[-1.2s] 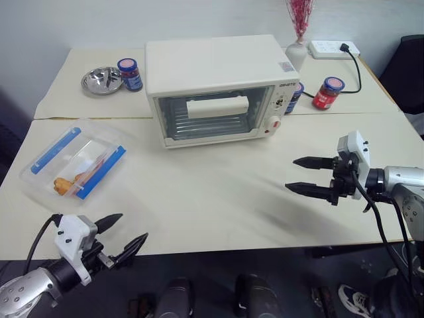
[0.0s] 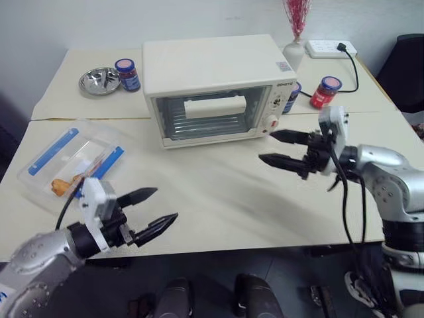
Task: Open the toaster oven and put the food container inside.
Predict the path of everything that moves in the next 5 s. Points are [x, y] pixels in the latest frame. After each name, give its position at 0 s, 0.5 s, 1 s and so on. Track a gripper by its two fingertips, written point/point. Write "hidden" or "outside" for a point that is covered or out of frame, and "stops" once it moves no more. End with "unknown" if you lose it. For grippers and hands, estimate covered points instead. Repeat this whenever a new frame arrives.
glass toaster oven door with white handle: [211, 117] [211, 118] [211, 124] [212, 132] [214, 141] [219, 159] [219, 164] stops
left gripper: [158, 189]/[178, 214] [147, 152]/[167, 182] [142, 112]/[159, 135] [155, 95]/[162, 103] [170, 130]/[170, 134] [178, 165]/[178, 167] [149, 170]/[150, 172] [61, 151]/[64, 153] [48, 173]/[52, 175] [45, 170]/[48, 173] [42, 168]/[45, 171]
right gripper: [270, 134]/[258, 156] [245, 116]/[233, 137] [230, 121]/[219, 142] [231, 137]/[219, 159] [250, 142]/[237, 164] [297, 149]/[284, 175] [281, 133]/[272, 162] [258, 126]/[256, 156] [248, 127]/[250, 160] [251, 123]/[250, 156] [254, 118]/[250, 151]

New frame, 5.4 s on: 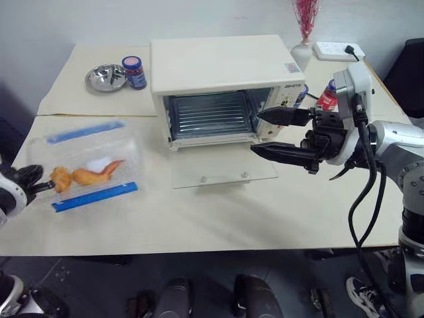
clear food container with blue clips: [85, 167] [139, 161] [179, 161] [211, 161] [210, 158] [210, 156] [209, 140] [209, 118] [206, 109] stops
left gripper: [40, 166]/[42, 169] [102, 146]/[102, 149] [150, 133]/[151, 136] [187, 113]/[191, 117] [181, 147]/[184, 150] [176, 180]/[176, 183] [183, 175]/[183, 178] [191, 142]/[192, 144] [180, 126]/[182, 129] [155, 131]/[157, 145] [121, 128]/[122, 165]
right gripper: [256, 115]/[250, 147] [270, 122]/[261, 152] [283, 129]/[272, 156] [293, 134]/[280, 162] [269, 158]/[259, 178] [245, 181]/[239, 195] [237, 170]/[232, 179] [234, 136]/[227, 143] [239, 125]/[232, 132] [258, 152]/[253, 158] [270, 193]/[268, 196]

